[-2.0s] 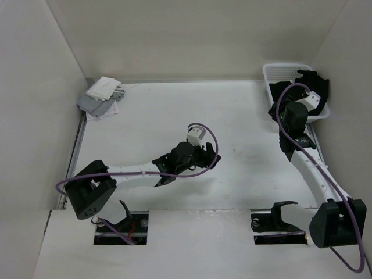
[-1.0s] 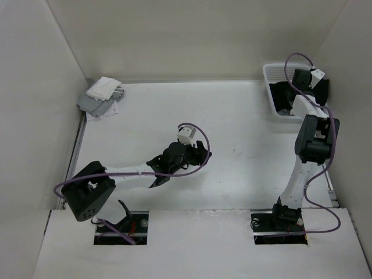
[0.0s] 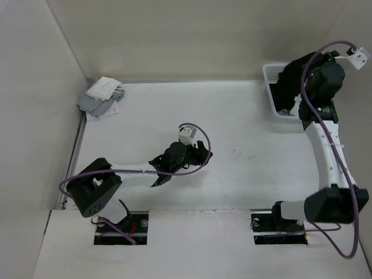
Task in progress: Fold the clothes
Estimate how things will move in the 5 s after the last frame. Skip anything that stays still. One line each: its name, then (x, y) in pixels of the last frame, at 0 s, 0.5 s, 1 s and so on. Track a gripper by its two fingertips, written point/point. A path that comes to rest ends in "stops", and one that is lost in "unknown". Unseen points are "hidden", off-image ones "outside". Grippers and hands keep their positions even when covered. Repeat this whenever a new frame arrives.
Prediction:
black tank top: (302, 78) (262, 101) (238, 139) (214, 177) (214, 177) (214, 177) (214, 177) (213, 175) (210, 137) (198, 125) (181, 130)
robot's left gripper: (201, 150)/(212, 153) (170, 127)/(180, 125) (165, 143)/(174, 141) (176, 148)/(186, 147) (180, 119)/(188, 117) (183, 121)/(190, 119) (187, 124)/(193, 122) (186, 126)/(189, 125) (186, 120)/(187, 120) (164, 102)/(165, 101) (152, 139)/(153, 138)
robot's right gripper: (318, 53)/(318, 53) (285, 31)/(285, 31) (203, 122)/(203, 122) (192, 109)/(199, 111) (214, 149)/(215, 149) (217, 161)/(222, 163) (221, 164)/(229, 167) (230, 164)/(238, 168) (226, 163)/(226, 163) (218, 71)/(218, 71) (217, 70)/(221, 70)

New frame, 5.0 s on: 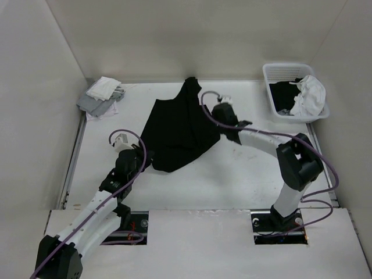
black tank top: (179, 131) (182, 127) (186, 125) (191, 132) (196, 139) (197, 143) (196, 144) (200, 143) (204, 147) stops
robot's left gripper: (152, 152)/(153, 151) (153, 145)/(154, 144) (144, 133)/(145, 132) (145, 138)/(146, 137) (144, 140)/(145, 139) (144, 140)/(145, 139) (145, 143)/(146, 142) (147, 132)/(148, 131) (146, 157)/(151, 154) (151, 165)/(156, 163) (155, 161)/(160, 159)
robot's right gripper: (210, 127)/(213, 127) (209, 139)/(211, 139) (215, 122)/(215, 122) (215, 123)/(218, 124) (207, 156)/(211, 156) (207, 156)/(207, 156) (224, 148)/(224, 148) (243, 142)/(243, 142) (244, 170)/(244, 170) (245, 166)/(245, 166) (241, 166)/(241, 166)

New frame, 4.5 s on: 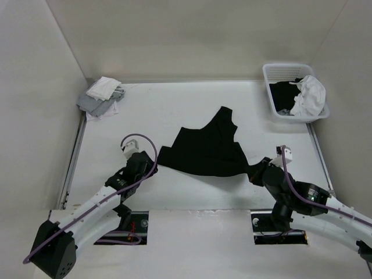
black tank top: (205, 149) (205, 149) (205, 149) (199, 143) (192, 136) (186, 87) (185, 74) (185, 115) (186, 155) (188, 142) (192, 124)
robot's left gripper: (150, 166)/(156, 164) (154, 162)/(160, 160) (156, 160)/(157, 159) (140, 122)/(141, 121) (94, 93)/(95, 92) (124, 57)/(125, 56) (94, 12)/(95, 11) (126, 120)/(127, 119) (124, 155)/(125, 154) (136, 101)/(137, 100) (136, 92)/(140, 87)
robot's right gripper: (246, 167)/(246, 167) (242, 166)/(242, 166) (238, 165)/(238, 165) (249, 147)/(249, 147) (273, 92)/(273, 92) (246, 40)/(246, 40) (271, 5)/(271, 5) (244, 137)/(244, 137) (231, 188)/(231, 188) (246, 114)/(246, 114) (229, 87)/(234, 91)

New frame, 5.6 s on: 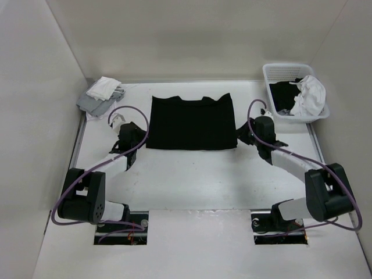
black tank top: (192, 124) (192, 124) (192, 124) (192, 124) (192, 124) (192, 124) (191, 124) (188, 125) (188, 127) (184, 143) (179, 168)
robot's left gripper: (141, 136)/(146, 132) (144, 148)/(148, 145) (144, 148)/(147, 145) (146, 147)/(147, 145) (146, 147)/(147, 146) (146, 145)/(147, 144) (145, 145)/(146, 144) (139, 147)/(140, 146) (140, 146)/(141, 145) (122, 119)/(123, 118) (110, 127)/(111, 126)
robot's right gripper: (235, 131)/(237, 132) (238, 142)/(243, 146) (236, 143)/(242, 148) (234, 143)/(237, 145) (235, 143)/(236, 144) (232, 143)/(237, 147) (232, 146)/(235, 148) (229, 144)/(233, 146) (230, 147)/(230, 147) (248, 139)/(248, 139) (248, 133)/(248, 133)

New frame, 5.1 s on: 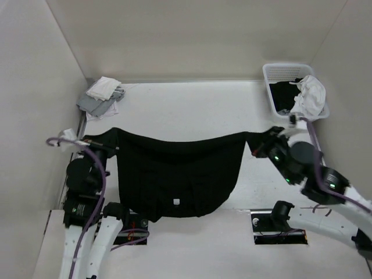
black tank top: (178, 173) (190, 155) (190, 148) (188, 146) (189, 152) (189, 152) (191, 152) (198, 152) (201, 153) (192, 152) (187, 153)
robot's left gripper: (114, 128)/(115, 127) (141, 125)/(142, 124) (137, 117)/(138, 116) (132, 141)/(133, 140) (132, 161)/(135, 158) (170, 156)/(174, 154) (150, 153)/(154, 150) (156, 153)/(159, 151) (163, 151)/(167, 149) (155, 144)/(159, 142) (159, 146)/(163, 144)
robot's right gripper: (245, 131)/(245, 131) (230, 116)/(230, 116) (235, 120)/(235, 120) (241, 146)/(241, 146) (240, 154)/(244, 157) (232, 148)/(238, 153) (225, 146)/(228, 149) (232, 145)/(232, 145) (231, 143)/(231, 143) (186, 138)/(186, 138) (183, 142)/(184, 143)

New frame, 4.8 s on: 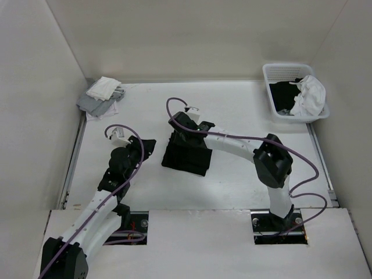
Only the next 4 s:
robot's left gripper: (151, 142)/(155, 140) (174, 150)/(178, 148) (179, 151)/(182, 150) (158, 155)/(162, 152) (157, 154)/(160, 151) (152, 161)/(157, 158) (151, 163)/(158, 159) (149, 155)/(158, 151) (138, 156)/(146, 151)
robot's right gripper: (174, 139)/(181, 141) (190, 138)/(190, 138) (184, 141)/(184, 141) (182, 134)/(182, 134) (183, 131)/(183, 131) (177, 132)/(177, 132) (181, 117)/(188, 120) (227, 132)/(236, 136) (236, 133)/(245, 139)

